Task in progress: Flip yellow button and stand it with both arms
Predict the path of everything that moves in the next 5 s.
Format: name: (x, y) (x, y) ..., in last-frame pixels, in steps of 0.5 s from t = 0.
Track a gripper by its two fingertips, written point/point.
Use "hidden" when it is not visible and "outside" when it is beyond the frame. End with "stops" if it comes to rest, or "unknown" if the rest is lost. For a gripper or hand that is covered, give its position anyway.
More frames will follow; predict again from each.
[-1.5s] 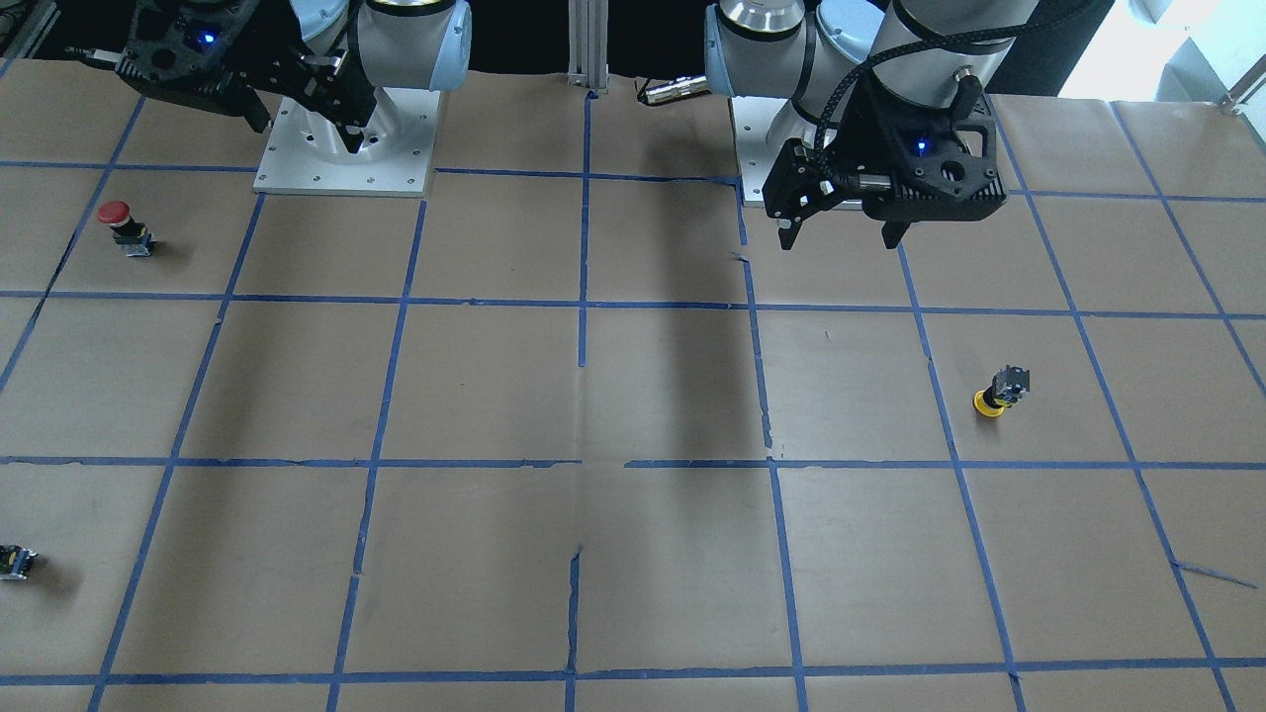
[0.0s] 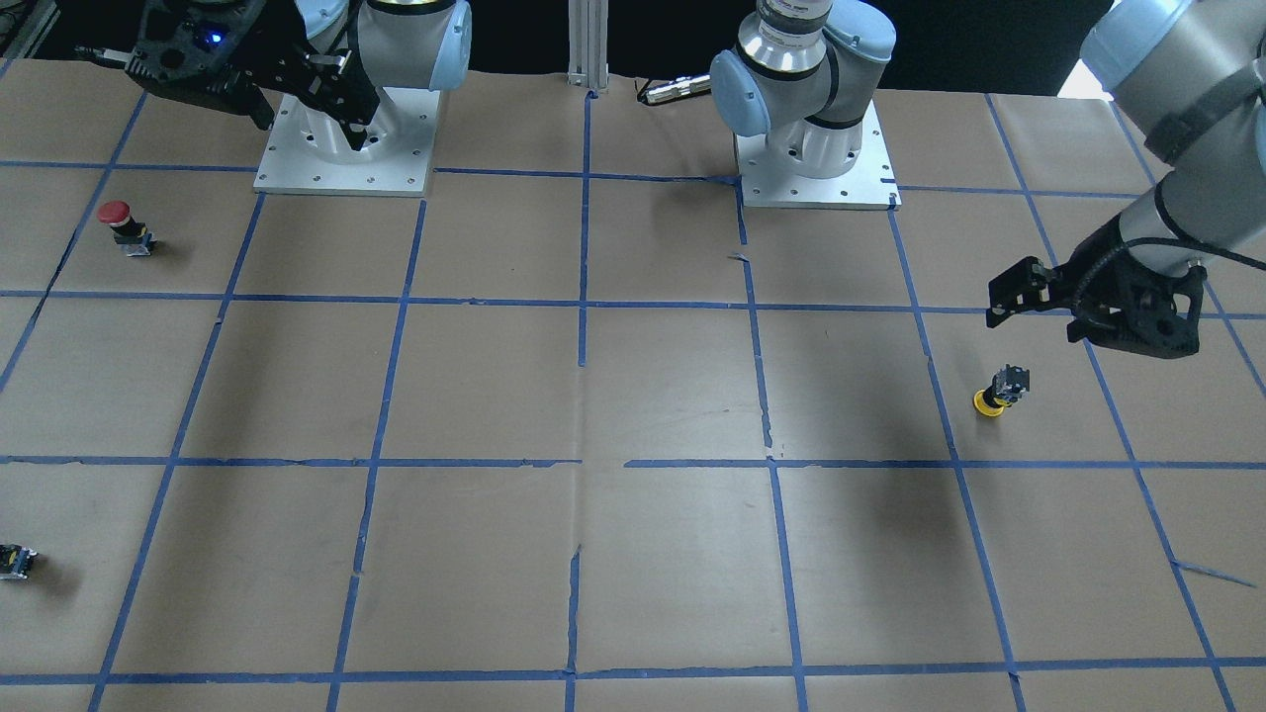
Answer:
yellow push button: (1001, 392) (995, 398) (989, 405) (983, 411) (811, 395) (648, 375) (571, 323) (494, 271) (448, 239) stops
robot's left gripper: (1062, 333)/(988, 321) (1050, 399)/(986, 377) (1031, 395)/(982, 378) (1004, 405)/(982, 395) (855, 417)/(840, 400) (657, 379)/(653, 356) (500, 287)/(509, 260) (450, 255)/(462, 228) (459, 251)/(474, 223) stops
robot's right gripper: (356, 144)/(271, 126) (356, 144)/(272, 126) (356, 143)/(272, 125) (360, 144)/(277, 126) (356, 160)/(273, 143) (352, 233)/(286, 212) (382, 274)/(346, 234) (397, 266)/(374, 219) (402, 256)/(375, 203) (417, 243)/(392, 192) (433, 258)/(408, 207)

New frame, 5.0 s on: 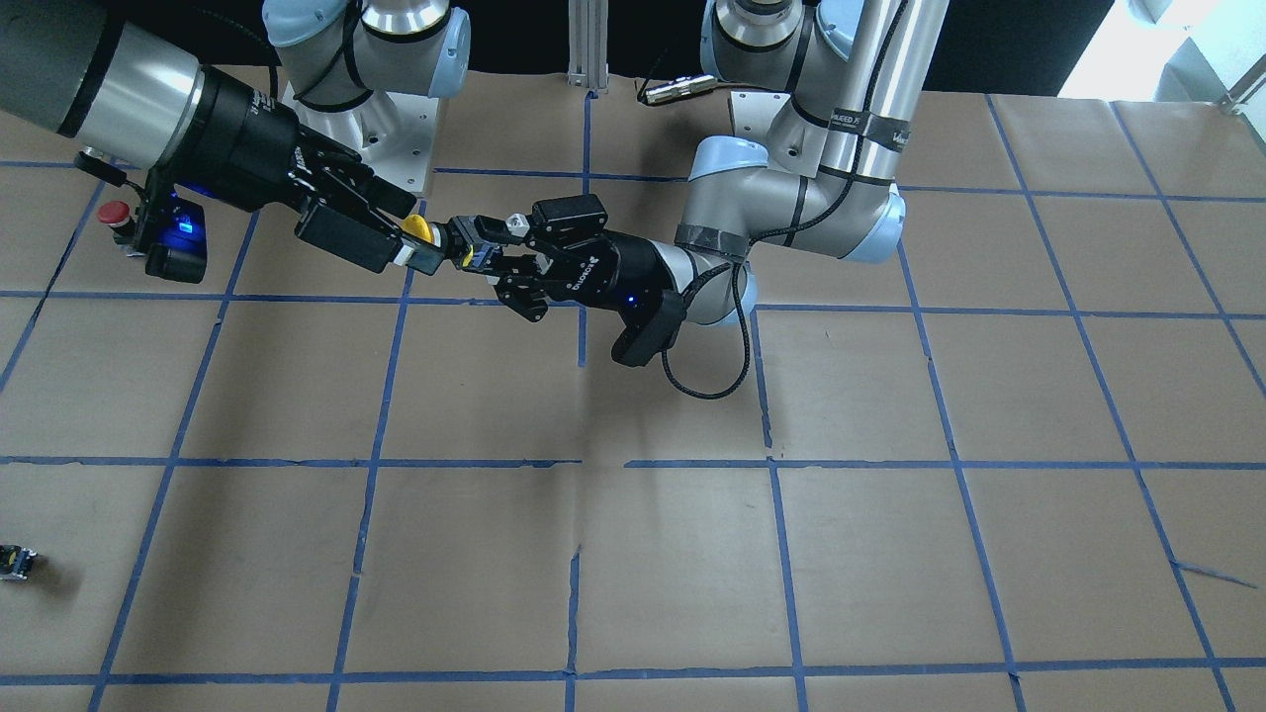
yellow push button: (451, 241) (450, 237) (449, 233) (403, 239) (320, 253) (236, 267) (132, 295) (64, 326) (60, 346) (57, 367) (59, 377)
robot's left gripper: (458, 254)/(474, 226) (458, 251)/(473, 223) (456, 249)/(473, 219) (452, 263)/(495, 187) (436, 267)/(461, 185) (467, 277)/(437, 200) (564, 296)/(484, 241) (784, 281)/(692, 278) (877, 272)/(785, 283) (883, 251)/(790, 261) (881, 248)/(788, 256)
robot's right gripper: (435, 258)/(411, 208) (445, 260)/(420, 211) (441, 253)/(429, 227) (434, 254)/(423, 230) (344, 268)/(335, 245) (263, 273)/(239, 260) (138, 292)/(104, 289) (59, 332)/(23, 335) (59, 353)/(23, 357) (72, 377)/(38, 382) (80, 375)/(48, 380)

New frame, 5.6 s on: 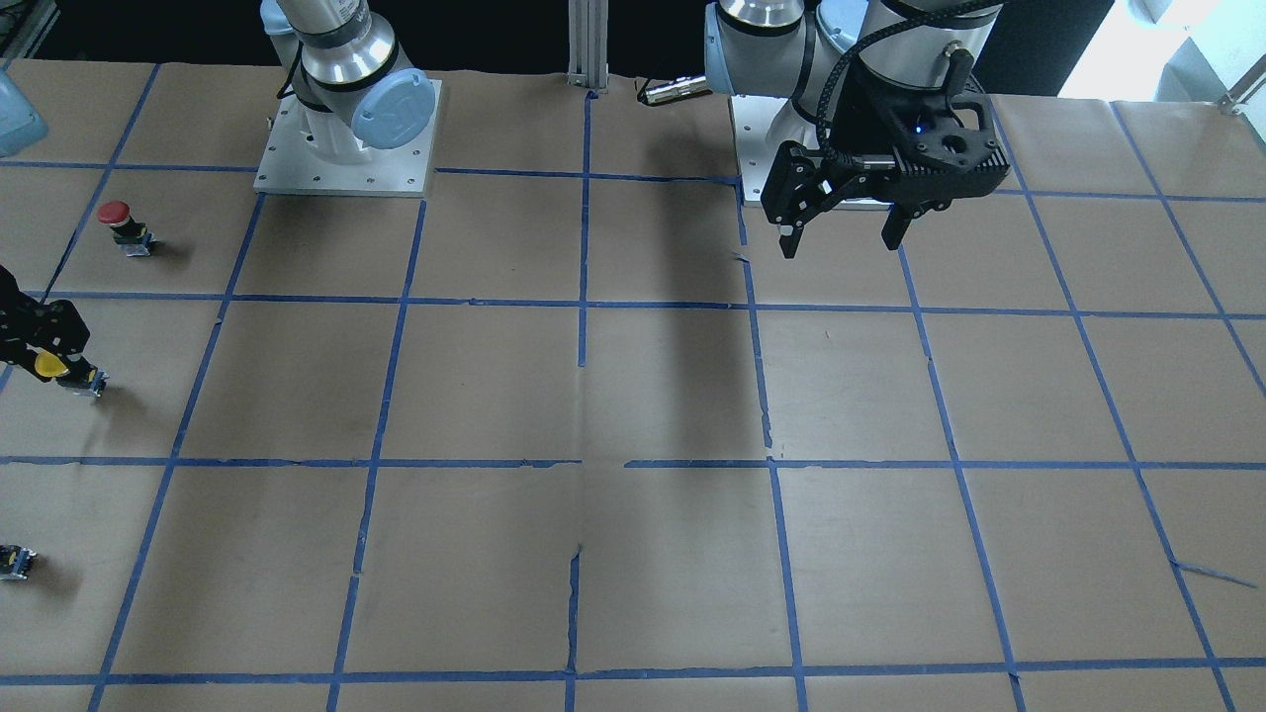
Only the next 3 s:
robot's left gripper: (883, 246)/(790, 254) (885, 245)/(792, 252) (889, 233)/(796, 241) (898, 221)/(804, 229) (906, 221)/(810, 229) (905, 229)/(811, 237) (895, 233)/(803, 238)
robot's right gripper: (87, 373)/(56, 377) (88, 371)/(55, 375) (97, 365)/(45, 372) (68, 310)/outside (37, 296)/outside (135, 306)/(44, 302) (203, 277)/(114, 271)

